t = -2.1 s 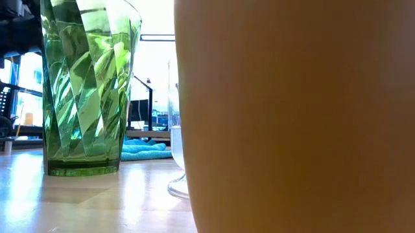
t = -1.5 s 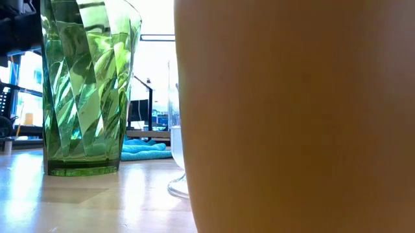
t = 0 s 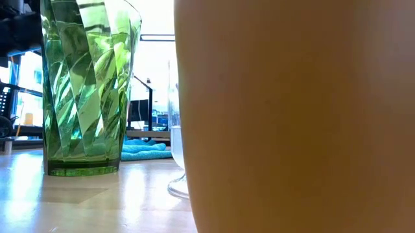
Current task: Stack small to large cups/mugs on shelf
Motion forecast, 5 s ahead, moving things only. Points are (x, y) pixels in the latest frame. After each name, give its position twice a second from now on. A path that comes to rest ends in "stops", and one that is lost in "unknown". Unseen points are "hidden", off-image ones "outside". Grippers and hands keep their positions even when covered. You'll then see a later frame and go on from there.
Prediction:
clear footed glass mug: (202, 126) (202, 126) (202, 126) (202, 126) (202, 126) (202, 126) (187, 109) (184, 105) hidden hidden hidden

